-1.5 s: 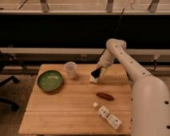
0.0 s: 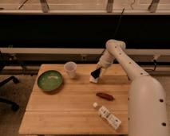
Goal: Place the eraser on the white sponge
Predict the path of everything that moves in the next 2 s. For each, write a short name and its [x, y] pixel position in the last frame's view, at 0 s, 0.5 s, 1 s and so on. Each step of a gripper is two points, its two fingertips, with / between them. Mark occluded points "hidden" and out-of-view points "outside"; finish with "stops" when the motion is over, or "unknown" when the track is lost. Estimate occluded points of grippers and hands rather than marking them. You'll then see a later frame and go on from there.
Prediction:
black eraser: [96, 73] [95, 74] stops
robot's right gripper: [98, 74]/[98, 74] [97, 76]/[95, 75] [98, 81]/[92, 73] [99, 82]/[91, 70] [99, 82]/[92, 69]

